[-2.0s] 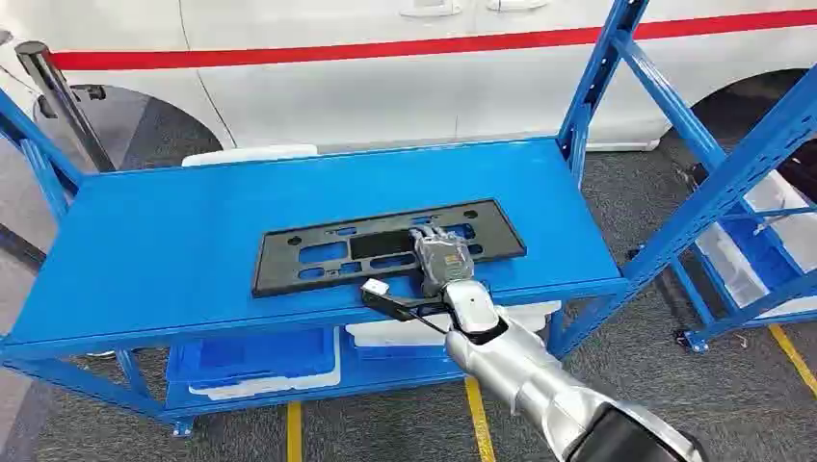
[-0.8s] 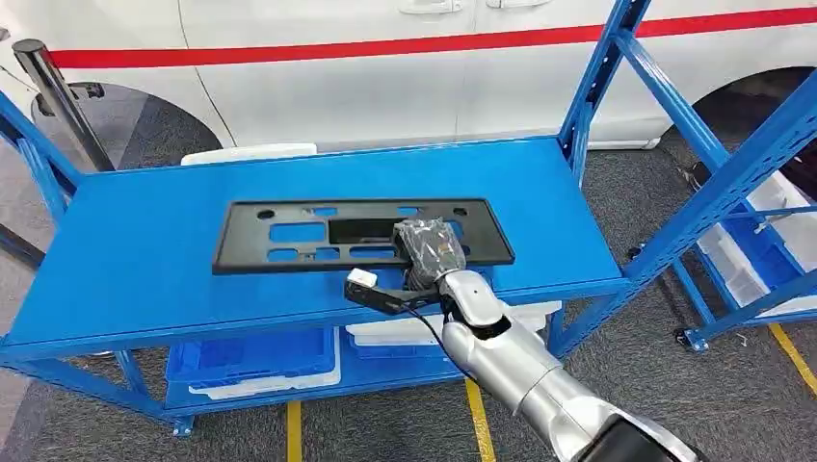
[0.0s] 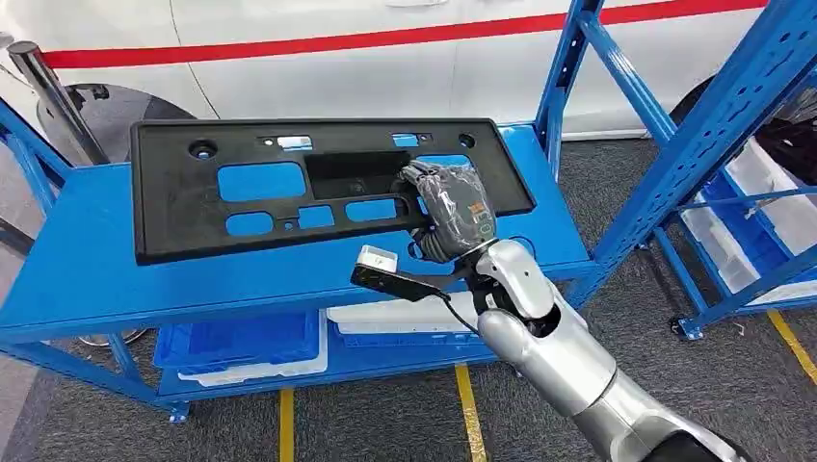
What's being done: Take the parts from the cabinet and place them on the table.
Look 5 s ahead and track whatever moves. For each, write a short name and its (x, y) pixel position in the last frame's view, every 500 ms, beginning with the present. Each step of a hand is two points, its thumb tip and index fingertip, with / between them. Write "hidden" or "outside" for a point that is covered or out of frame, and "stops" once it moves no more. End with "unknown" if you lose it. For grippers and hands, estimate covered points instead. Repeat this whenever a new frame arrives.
black plastic license plate holder: (333, 181) (323, 196) (319, 202) (315, 202) (303, 199) (290, 195) (271, 185) (276, 181) (269, 179) (218, 190) (216, 196)
five-fingered robot hand: (415, 225)/(400, 177) (412, 235)/(393, 184) (410, 239)/(391, 188) (406, 238)/(386, 185) (397, 234)/(376, 180) (388, 230)/(366, 175) (379, 221)/(355, 162) (380, 217)/(355, 160) (376, 214)/(350, 158) (327, 223)/(299, 168) (322, 228)/(293, 174)

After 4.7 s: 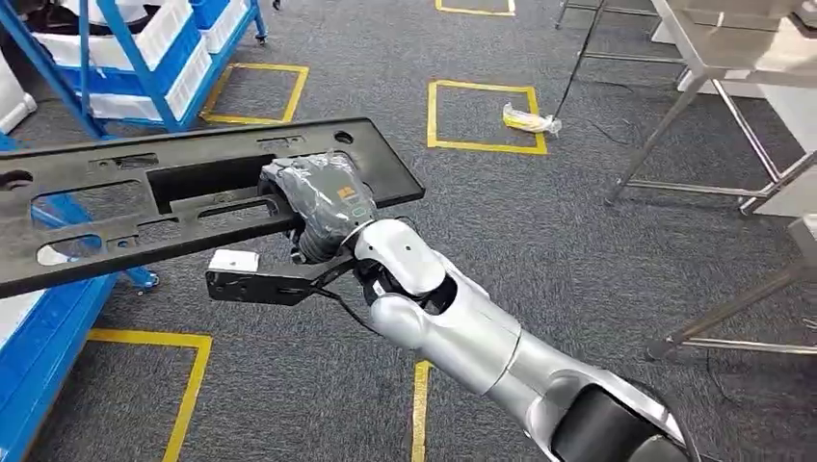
black plastic license plate holder: (185, 198) (236, 195) (273, 193) (256, 194) (238, 196) (241, 195) (328, 187) (385, 175) (421, 161) (404, 160) (374, 149)
five-fingered robot hand: (295, 230)/(266, 176) (340, 226)/(312, 173) (373, 224)/(345, 171) (356, 227)/(329, 175) (338, 231)/(313, 179) (339, 233)/(316, 182) (413, 231)/(395, 179) (454, 223)/(438, 172) (471, 213)/(457, 163) (447, 209)/(434, 161) (417, 203)/(406, 152)

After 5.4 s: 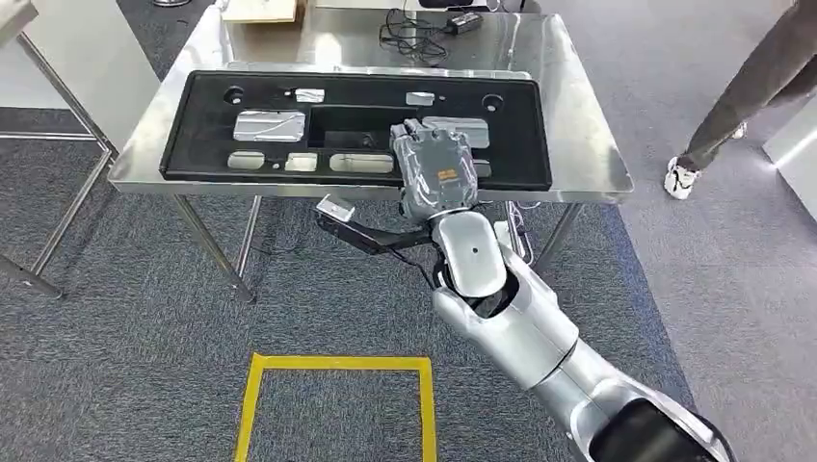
black plastic license plate holder: (360, 129) (420, 145) (480, 161) (502, 140) (489, 137) (467, 142) (464, 149) (485, 149) (508, 153) (572, 160) (582, 208)
five-fingered robot hand: (406, 189)/(394, 134) (463, 204)/(453, 153) (520, 219)/(511, 171) (537, 204)/(531, 149) (525, 196)/(515, 144) (504, 196)/(493, 144) (498, 201)/(489, 151) (513, 201)/(506, 151) (532, 202)/(529, 153) (586, 205)/(590, 161) (591, 248)/(596, 207)

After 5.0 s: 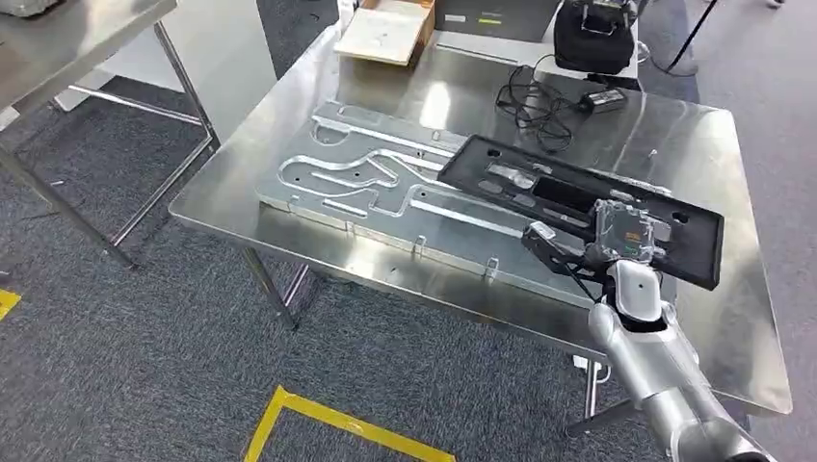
black plastic license plate holder: (582, 208) (593, 226) (591, 227) (586, 224) (583, 223) (583, 223) (596, 232) (636, 258) (704, 298) (751, 329) hidden
five-fingered robot hand: (591, 248)/(596, 207) (595, 261)/(607, 224) (572, 256)/(596, 210) (543, 246)/(581, 189) (465, 250)/(508, 177) (356, 263)/(397, 171) (325, 306)/(333, 212) (311, 373)/(288, 287) (314, 385)/(284, 302) (314, 389)/(284, 308) (316, 392)/(284, 311)

